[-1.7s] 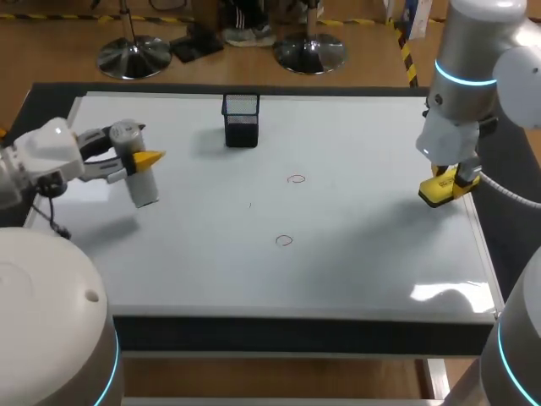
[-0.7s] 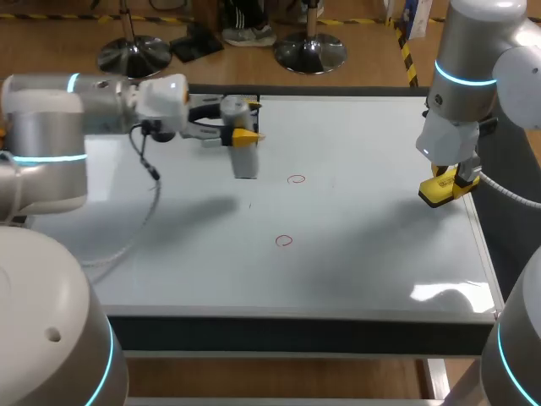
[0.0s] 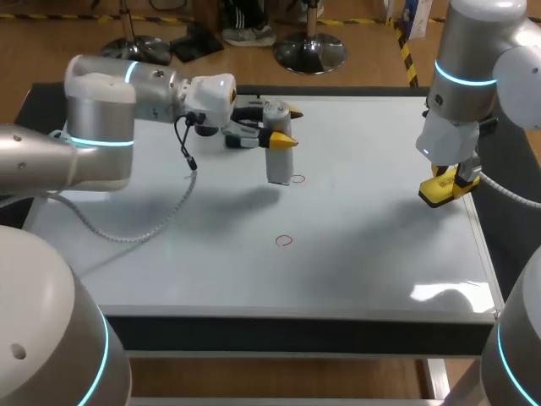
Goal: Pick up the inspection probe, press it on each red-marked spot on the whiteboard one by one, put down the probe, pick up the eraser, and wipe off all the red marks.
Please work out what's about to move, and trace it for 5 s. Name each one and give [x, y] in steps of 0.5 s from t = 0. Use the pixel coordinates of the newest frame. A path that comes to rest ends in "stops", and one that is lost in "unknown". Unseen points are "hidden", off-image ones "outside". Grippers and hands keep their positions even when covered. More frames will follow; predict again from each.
gray cylindrical inspection probe: [278, 142] [288, 145] [293, 146] [294, 146] [293, 145] [291, 127] [288, 95] [285, 70] [284, 53] stops
robot's left gripper: [294, 125] [306, 127] [310, 128] [309, 128] [308, 129] [307, 111] [303, 73] [300, 48] [299, 33] stops

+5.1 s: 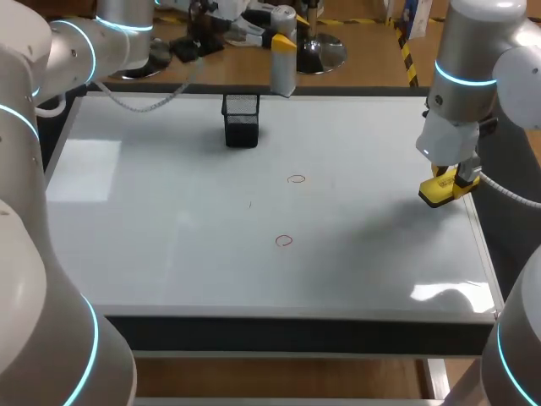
yellow whiteboard eraser: [448, 186] [403, 183] [360, 180] [322, 177] [284, 174] [281, 178] [292, 178] [311, 172] [329, 166] [347, 160] [368, 153]
robot's right gripper: [448, 185] [418, 176] [358, 175] [313, 174] [285, 171] [281, 174] [293, 177] [315, 178] [327, 169] [347, 157] [368, 150]

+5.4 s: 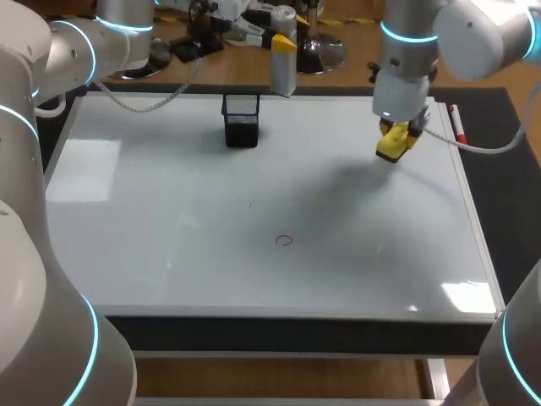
gray cylindrical inspection probe: [284, 52] [284, 52] [284, 52] [285, 60] [287, 75] [286, 105] [281, 142] [279, 169] [278, 192] [282, 203] [283, 207]
yellow whiteboard eraser: [397, 141] [406, 138] [413, 135] stops
robot's left gripper: [298, 33] [298, 33] [298, 33] [302, 43] [302, 58] [301, 89] [294, 132] [291, 165] [293, 183] [296, 196] [298, 198]
robot's right gripper: [398, 139] [415, 134] stops

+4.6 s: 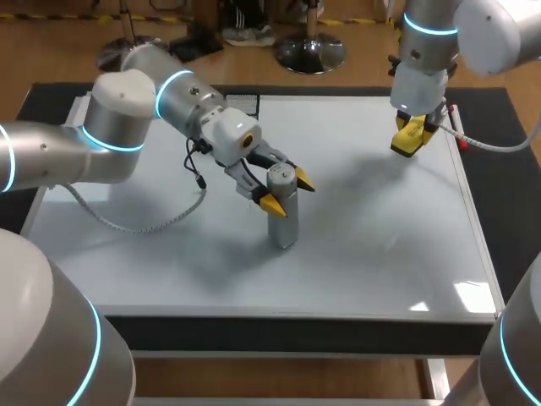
gray cylindrical inspection probe: [282, 206] [283, 207] [282, 207] [281, 207] [270, 192] [236, 162] [201, 135] [172, 122] [157, 113] stops
yellow whiteboard eraser: [413, 135] [413, 135] [413, 135] [413, 135] [413, 135] [413, 135] [413, 135] [413, 135] [413, 135] [413, 135] [401, 148]
robot's left gripper: [297, 196] [298, 198] [297, 198] [297, 198] [284, 182] [248, 152] [212, 125] [183, 110] [167, 102] stops

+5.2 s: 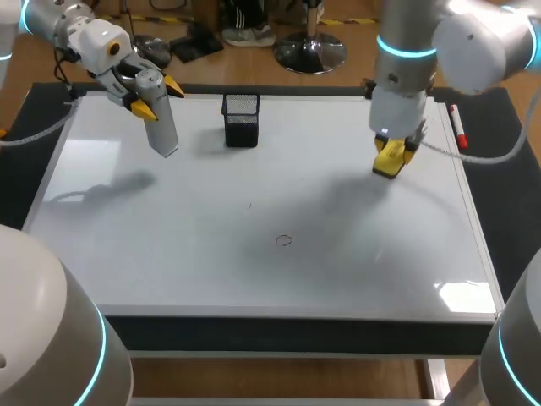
yellow whiteboard eraser: [393, 156] [362, 189] [329, 208] [296, 226] [282, 234] [272, 239] [278, 238] [299, 233] [312, 228] [319, 213] [322, 202]
robot's right gripper: [395, 156] [363, 188] [323, 211] [293, 225] [271, 236] [268, 239] [276, 238] [301, 233] [310, 229] [319, 207] [323, 205]

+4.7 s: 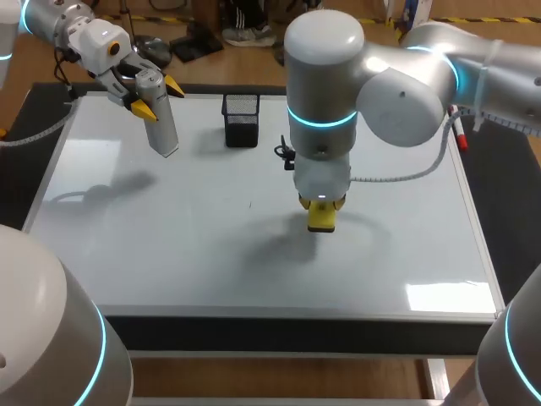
yellow whiteboard eraser: [322, 207] [322, 198] [321, 189] [319, 153] [315, 141] [312, 131] stops
robot's right gripper: [322, 205] [323, 205] [321, 189] [319, 152] [315, 132] [312, 129] [311, 128] [310, 129] [309, 131] [314, 130] [328, 121]

